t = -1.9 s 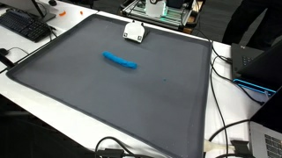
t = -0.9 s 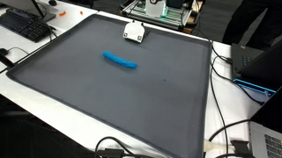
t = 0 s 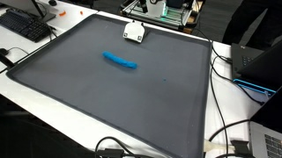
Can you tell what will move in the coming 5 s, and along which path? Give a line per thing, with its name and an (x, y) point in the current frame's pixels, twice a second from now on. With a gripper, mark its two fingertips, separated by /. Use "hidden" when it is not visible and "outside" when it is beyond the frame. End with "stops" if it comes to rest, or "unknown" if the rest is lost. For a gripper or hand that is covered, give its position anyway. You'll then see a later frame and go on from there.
gripper: (144, 8)/(146, 13) (142, 17)/(143, 25) (142, 22)/(142, 30) (139, 24)/(138, 33) (138, 26)/(136, 34) (137, 27)/(134, 35) (137, 29)/(133, 37) (137, 33)/(134, 39) (136, 37)/(135, 38) (136, 37)/(136, 38) (134, 35)/(134, 35)

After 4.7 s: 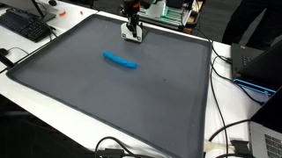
white dough cutter: (132, 32) (131, 27) (131, 26) (132, 29) (130, 39) (130, 44) (130, 45) (131, 49) (132, 54) (130, 57) (128, 58)
gripper: (135, 37)/(135, 37) (135, 32)/(135, 32) (137, 28)/(137, 28) (137, 34)/(137, 34) (135, 41)/(135, 41) (133, 44)/(134, 44) (133, 44)/(134, 44) (135, 48)/(136, 48) (135, 53)/(135, 53) (132, 56)/(133, 56) (130, 57)/(131, 57)

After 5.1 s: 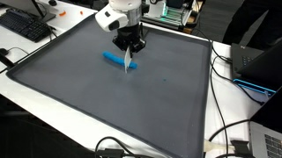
white dough cutter: (128, 58) (127, 60) (126, 62) (126, 63) (128, 63) (131, 61) (134, 60) (131, 55) (123, 51) (123, 53) (123, 54)
gripper: (130, 57)/(131, 57) (130, 58)/(130, 59) (129, 60)/(130, 61) (129, 62)/(130, 62) (129, 62)/(130, 62) (132, 59)/(132, 59) (137, 58)/(138, 58) (134, 54)/(135, 54) (127, 50)/(128, 50) (126, 51)/(127, 51) (125, 53)/(126, 53)

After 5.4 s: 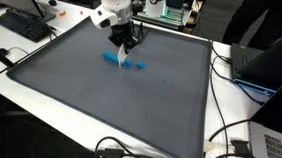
white dough cutter: (123, 55) (123, 56) (123, 57) (125, 57) (126, 58) (126, 57) (122, 53) (116, 50) (114, 50) (115, 53) (116, 54)
gripper: (125, 53)/(126, 53) (126, 54)/(127, 54) (126, 55)/(127, 55) (129, 56)/(130, 56) (130, 56)/(130, 56) (129, 55)/(130, 55) (125, 51)/(126, 51) (119, 48)/(120, 48) (118, 49)/(118, 49) (119, 51)/(120, 52) (120, 53)/(120, 53)

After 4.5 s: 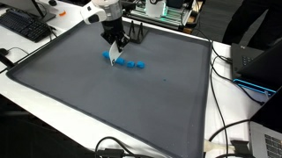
white dough cutter: (115, 53) (116, 54) (117, 55) (117, 55) (119, 56) (119, 56) (116, 53) (110, 49) (108, 49) stops
gripper: (119, 51)/(120, 51) (120, 53)/(120, 53) (120, 54)/(121, 54) (121, 54)/(122, 54) (123, 54)/(124, 54) (123, 54)/(124, 54) (119, 51)/(120, 51) (113, 48)/(114, 48) (112, 47)/(113, 47) (112, 49)/(113, 49) (112, 50)/(113, 50)

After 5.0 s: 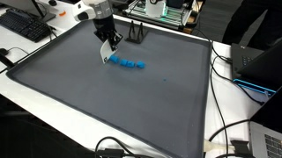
white dough cutter: (108, 51) (109, 52) (109, 53) (109, 54) (111, 54) (112, 51) (112, 44) (117, 33) (125, 24) (130, 22) (134, 23)
gripper: (112, 50)/(113, 50) (113, 51)/(113, 51) (113, 52)/(114, 52) (114, 52)/(115, 52) (116, 53)/(116, 53) (116, 52)/(117, 52) (117, 44)/(117, 44) (123, 33)/(123, 34) (130, 26)/(131, 27) (136, 25)/(136, 26) (139, 27)/(139, 27)

